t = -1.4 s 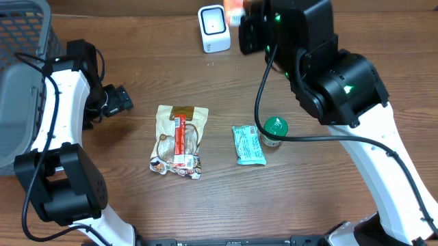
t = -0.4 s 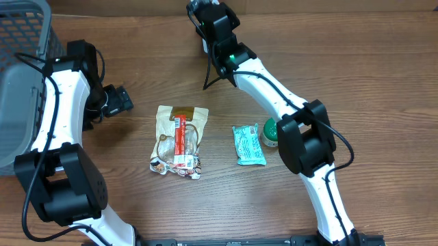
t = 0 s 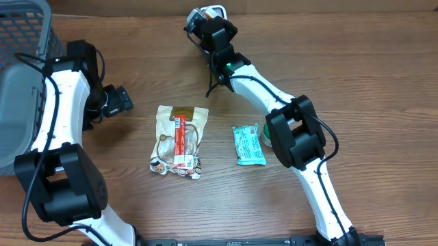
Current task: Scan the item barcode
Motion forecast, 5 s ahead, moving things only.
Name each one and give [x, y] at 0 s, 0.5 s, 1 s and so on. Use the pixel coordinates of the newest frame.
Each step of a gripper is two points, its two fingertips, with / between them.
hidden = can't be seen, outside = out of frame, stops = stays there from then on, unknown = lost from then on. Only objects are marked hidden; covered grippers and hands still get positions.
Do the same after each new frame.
small orange packet: [211, 14] hidden hidden hidden hidden [335, 109] stops
right gripper: [205, 17]/[218, 13] [229, 14]/[242, 11] [253, 12]/[267, 9] [277, 16]/[293, 15] [300, 51]/[325, 58] [323, 85]/[357, 101] [336, 75]/[373, 97] [338, 73]/[374, 95] [325, 91]/[362, 113] [295, 103]/[332, 122] [270, 114]/[308, 131]

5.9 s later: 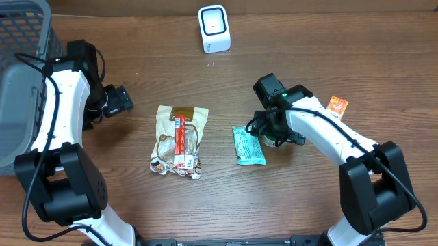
jar with green lid: [274, 132] [270, 124] [266, 117] [266, 117] [269, 116] [270, 116] [270, 116] [270, 115] [270, 115] [271, 115] [275, 115]
right gripper: [256, 130]/[293, 141] [254, 122]/[286, 131] [253, 116]/[281, 124] [249, 116]/[285, 124] [254, 115]/[289, 124] [258, 115]/[292, 125] [255, 118]/[288, 129] [254, 112]/[288, 123] [254, 109]/[288, 120] [256, 111]/[288, 121] [262, 112]/[291, 121]

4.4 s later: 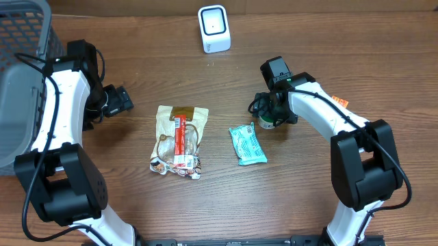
jar with green lid: [270, 115] [274, 115] [279, 116] [281, 116] [281, 117] [281, 117] [282, 117] [282, 117] [274, 116] [261, 114] [250, 112]
right gripper: [255, 111]/[287, 121] [261, 112]/[290, 121] [266, 113]/[293, 121] [269, 113]/[296, 122] [266, 112]/[300, 123] [265, 112]/[302, 124] [266, 113]/[299, 123] [268, 114]/[296, 123] [262, 111]/[286, 123] [250, 105]/[272, 124] [240, 101]/[259, 125]

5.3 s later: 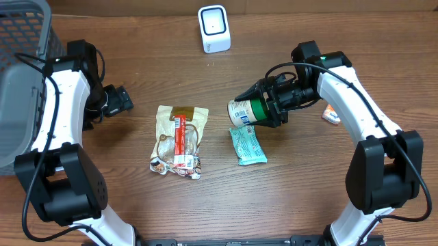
jar with green lid: [248, 111] [247, 110] [250, 109] [265, 104] hidden hidden [211, 2] [220, 4] [219, 11] [224, 8] hidden
right gripper: [237, 99]/[257, 124] [236, 97]/[256, 123] [239, 97]/[259, 122] [256, 94]/[275, 114] [240, 69]/[254, 85] [210, 31]/[223, 37] [204, 8]/[221, 5] [212, 10]/[229, 6] [212, 16]/[229, 12] [222, 14]/[238, 10] [260, 25]/[278, 23]

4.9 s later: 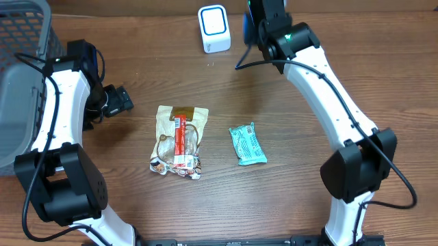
teal wipes packet: [248, 144] [248, 144] [248, 144] [248, 144] [248, 144] [243, 140] [238, 137] stops
right gripper: [253, 14]/[270, 10] [298, 93]/[324, 102] [300, 79]/[339, 96] [290, 104]/[309, 114] [251, 153]/[276, 157] [249, 152]/[271, 155] [256, 136]/[272, 142] [260, 126]/[268, 134] [257, 130]/[266, 138] [254, 134]/[263, 141] [250, 136]/[257, 143]

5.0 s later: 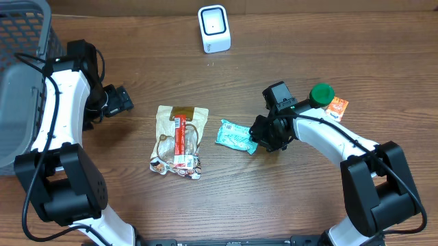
teal wipes packet: [238, 137] [238, 136] [247, 137] [249, 137] [250, 139] [242, 133] [235, 139] [238, 150] [233, 156] stops
right gripper: [250, 136]/[257, 143] [250, 138]/[254, 143] [261, 134]/[264, 139] [263, 135]/[266, 140] [266, 136]/[268, 141] [259, 128]/[260, 132] [252, 130]/[252, 133] [252, 130]/[252, 133] [256, 130]/[257, 134] [248, 141]/[254, 147] [218, 163]/[230, 173]

